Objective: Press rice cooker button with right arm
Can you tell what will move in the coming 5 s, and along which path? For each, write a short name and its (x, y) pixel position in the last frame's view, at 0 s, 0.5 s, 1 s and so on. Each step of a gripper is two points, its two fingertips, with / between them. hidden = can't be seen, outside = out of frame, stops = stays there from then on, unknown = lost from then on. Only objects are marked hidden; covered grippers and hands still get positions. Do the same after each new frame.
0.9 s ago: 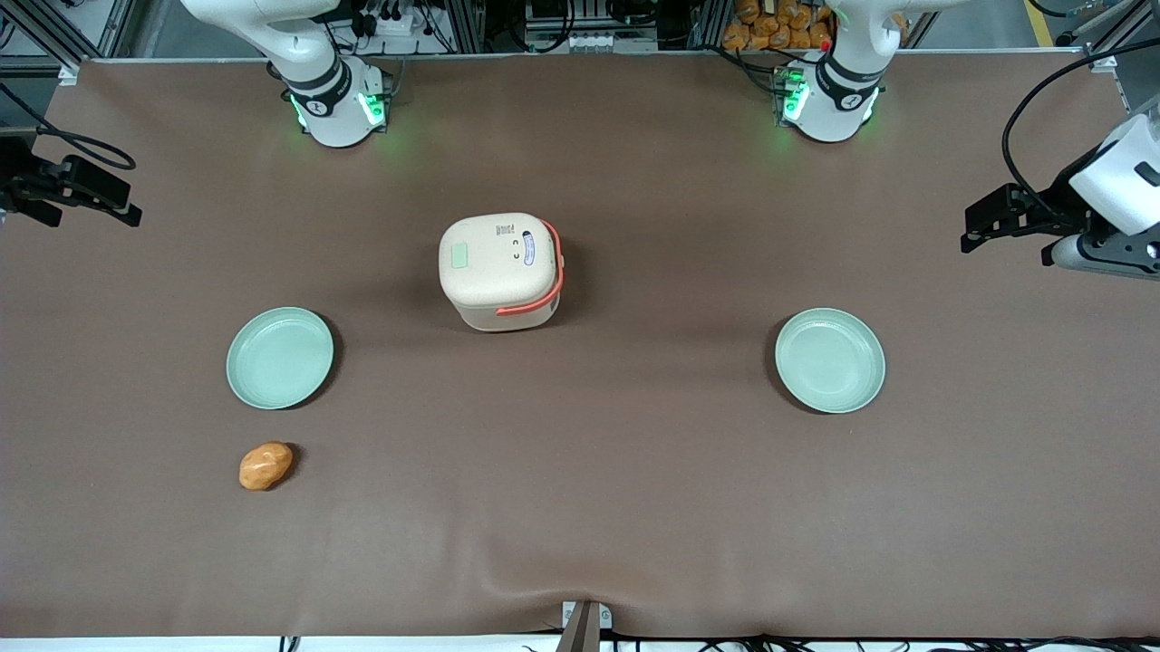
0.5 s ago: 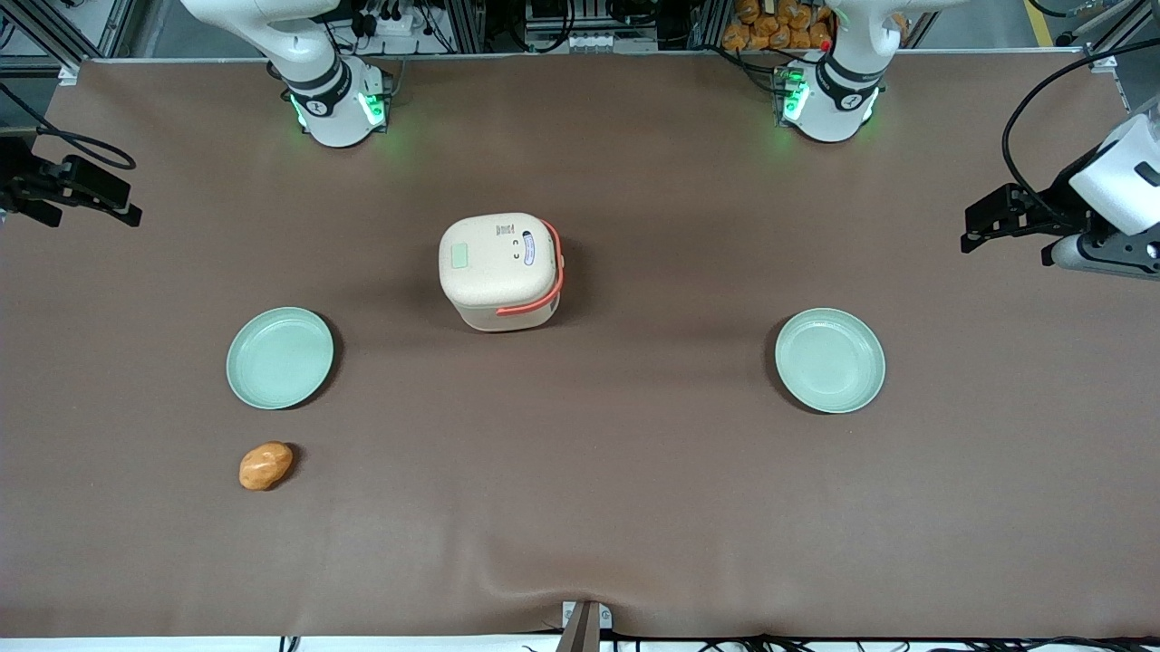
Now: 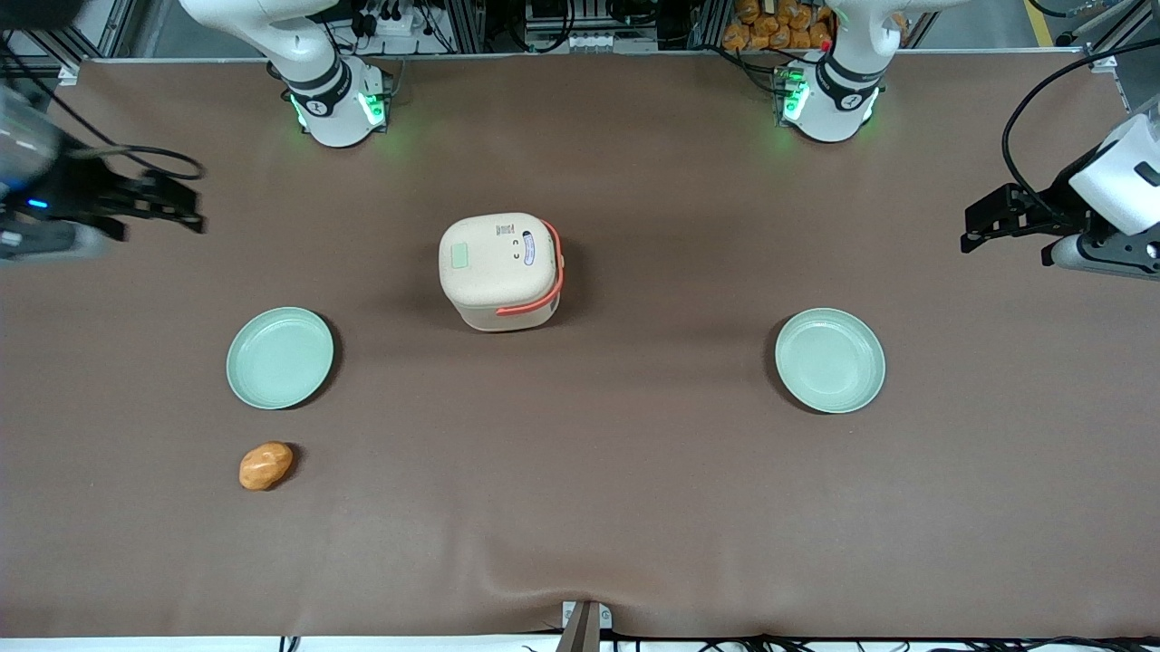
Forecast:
cream rice cooker lid: (498, 257) (498, 257) (498, 257) (498, 257) (498, 257) (498, 257) (498, 257) (501, 255) (522, 236) (536, 223) (536, 223)
gripper: (127, 233)/(199, 226) (326, 242)/(372, 236) (416, 246)/(427, 244) (446, 243)/(451, 242) (451, 243)/(456, 243) (454, 253)/(459, 253) (456, 257)/(461, 257) (453, 256)/(458, 256) (398, 236)/(421, 237) (284, 238)/(353, 240) (142, 239)/(214, 238)

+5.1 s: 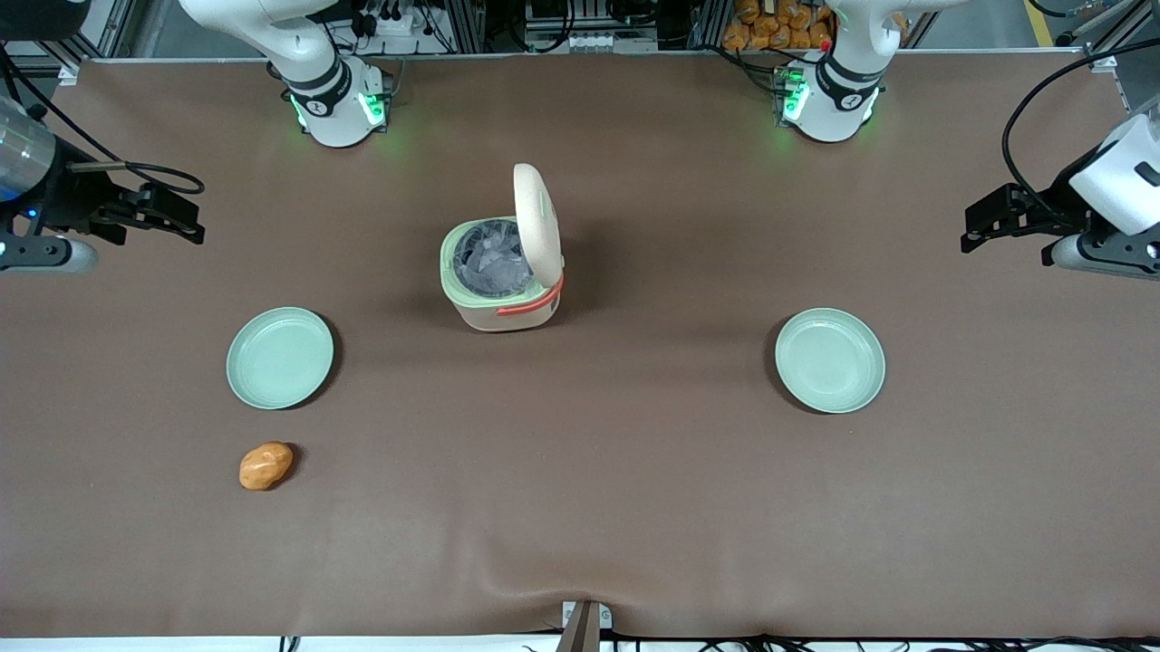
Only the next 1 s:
gripper: (129, 238)/(201, 237) (94, 241)/(166, 238) (78, 220)/(150, 216)

